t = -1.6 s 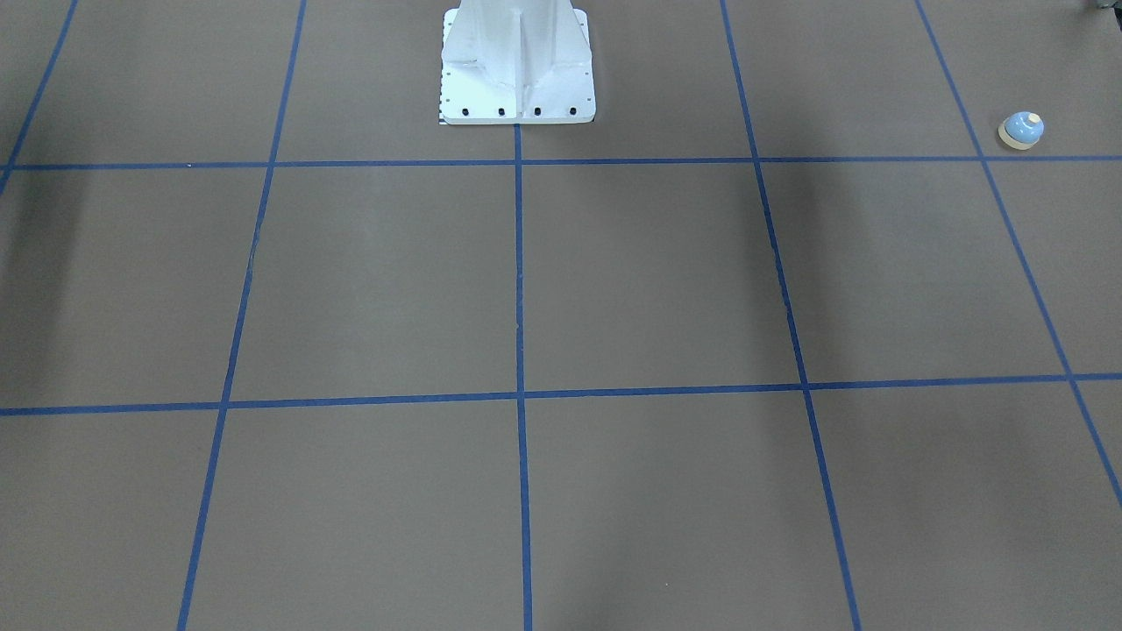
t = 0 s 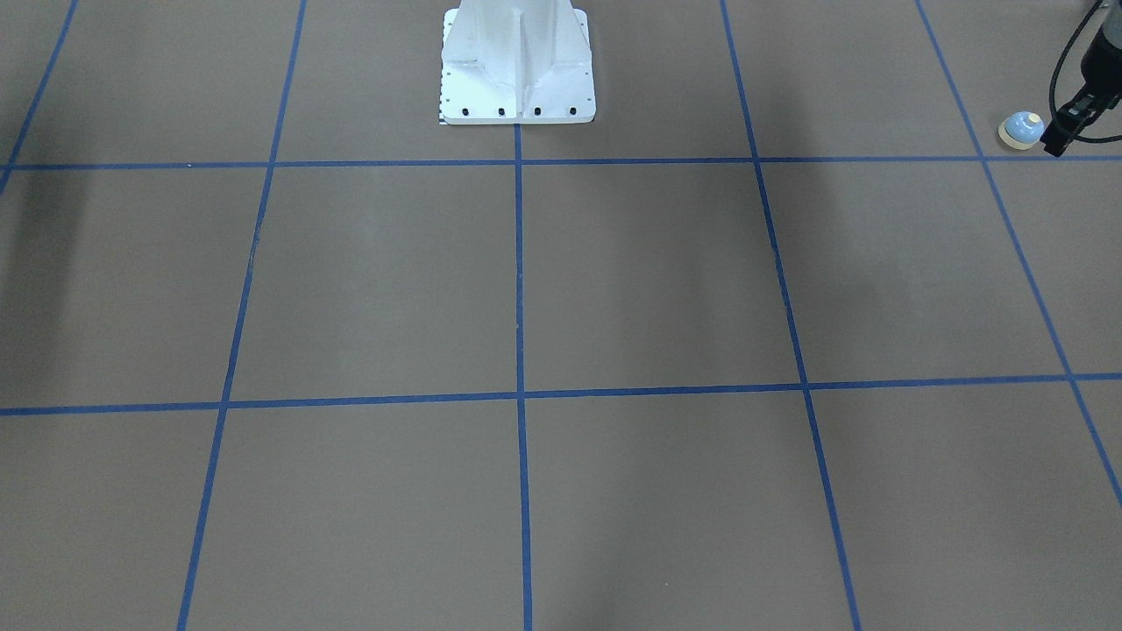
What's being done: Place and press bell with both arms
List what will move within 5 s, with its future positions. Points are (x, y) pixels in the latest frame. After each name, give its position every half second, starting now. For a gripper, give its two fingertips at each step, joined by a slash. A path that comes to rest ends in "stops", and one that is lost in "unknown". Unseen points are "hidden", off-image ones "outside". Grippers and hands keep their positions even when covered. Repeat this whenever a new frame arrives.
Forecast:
robot's left gripper: (1103, 109)/(1054, 152) (1076, 92)/(1044, 145) (1036, 79)/(1026, 133) (1017, 82)/(1027, 131) (1001, 107)/(1013, 153) (1014, 100)/(1029, 146) (1026, 96)/(1044, 140) (1025, 98)/(1047, 141) (1017, 109)/(1039, 150) stops

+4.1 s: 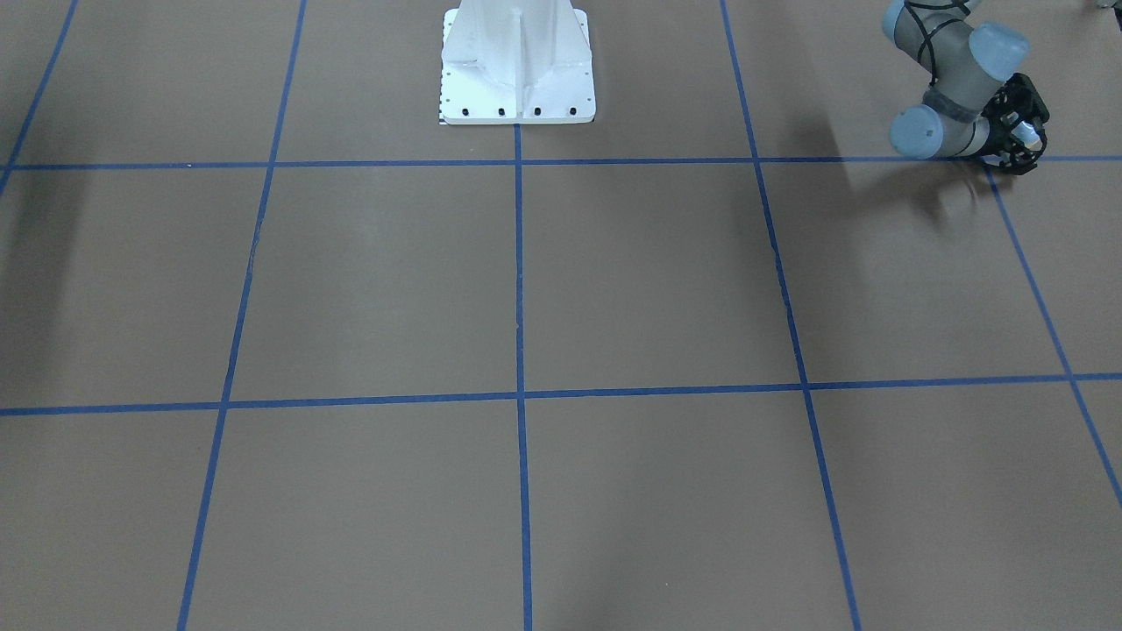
blue bell with cream base: (1020, 130) (1024, 132) (1029, 130) (1040, 128) (1073, 141) (1106, 154) (1093, 264) (1047, 366) (874, 377) (701, 387) (573, 362)
robot's left gripper: (1013, 113)/(1036, 154) (1018, 113)/(1040, 155) (1021, 111)/(1041, 151) (1037, 106)/(1050, 135) (1077, 78)/(1084, 111) (1120, 129)/(1118, 166) outside/(1120, 273) (1072, 371)/(1045, 405) (929, 444)/(886, 467) (722, 425)/(675, 426) (589, 366)/(546, 349)

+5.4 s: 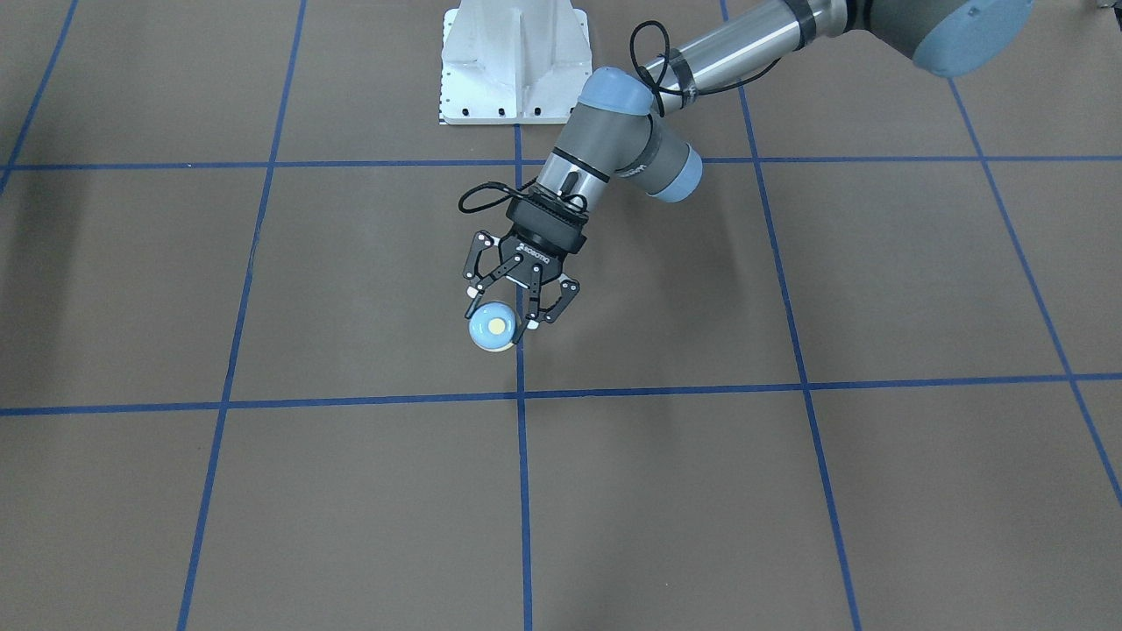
blue bell with cream base: (493, 326) (468, 334) stops
robot's left gripper: (511, 341)/(470, 319) (478, 346)/(440, 323) (481, 349)/(445, 327) (480, 345)/(445, 322) (482, 345)/(447, 322) (486, 345)/(450, 322) (491, 341)/(439, 308) (477, 334)/(424, 296) (539, 372)/(482, 336) (729, 421)/(667, 388) (895, 423)/(827, 394)
robot's right gripper: outside outside outside outside outside outside outside outside outside (51, 312)/outside (225, 326)/(152, 330)

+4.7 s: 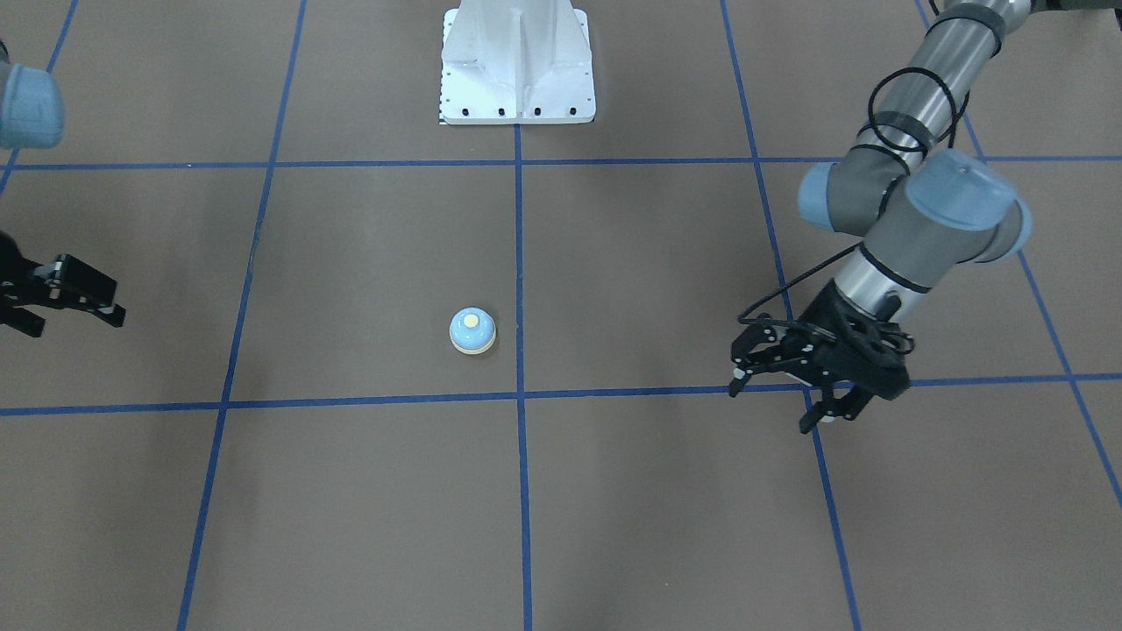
robot's left gripper: (794, 427)/(730, 393) (942, 404)/(871, 380) (1044, 347)/(967, 329) (1062, 335)/(984, 319) (1062, 334)/(985, 318) (1063, 335)/(986, 318) (1064, 336)/(986, 319) (1064, 336)/(986, 319) (1064, 336)/(986, 320) (1064, 336)/(986, 319) (1112, 332)/(1030, 314)
robot's right gripper: (118, 320)/(43, 330) (277, 322)/(207, 324) (375, 307)/(307, 308) (455, 314)/(393, 310) (478, 317)/(432, 314) (466, 315)/(466, 315) (467, 320)/(467, 320) (463, 325)/(463, 325) (463, 327)/(463, 327) (459, 321)/(456, 321) (369, 301)/(315, 298)

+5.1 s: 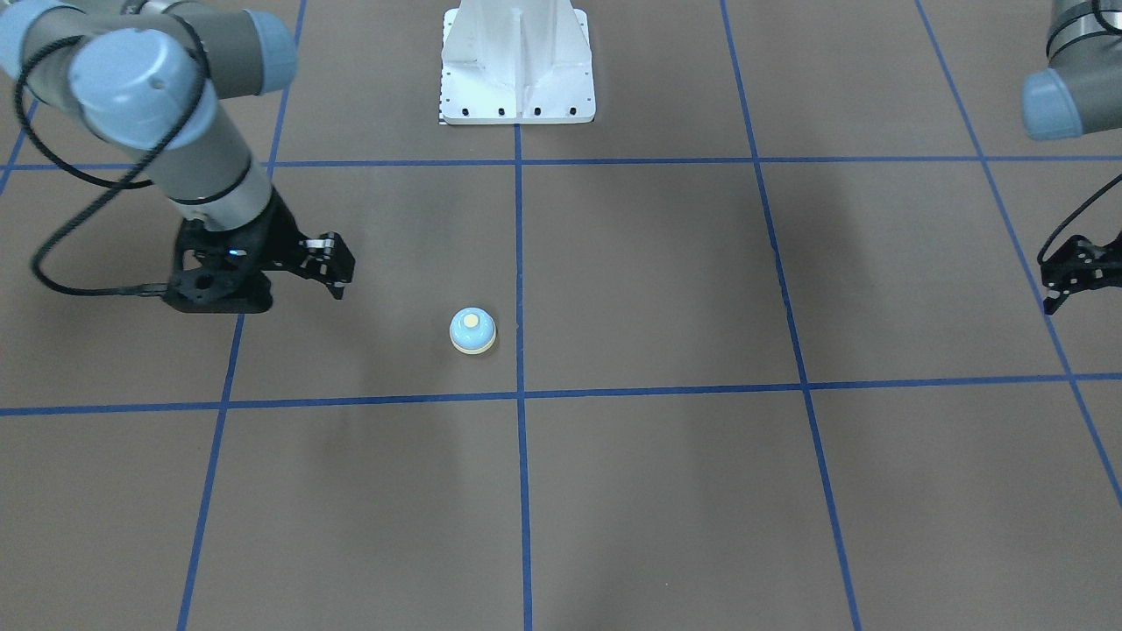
robot's left gripper: outside/(1051, 310) outside outside outside outside outside outside stops
robot's right gripper: (335, 294)/(271, 294) (147, 262)/(64, 270) outside outside outside outside outside outside stops

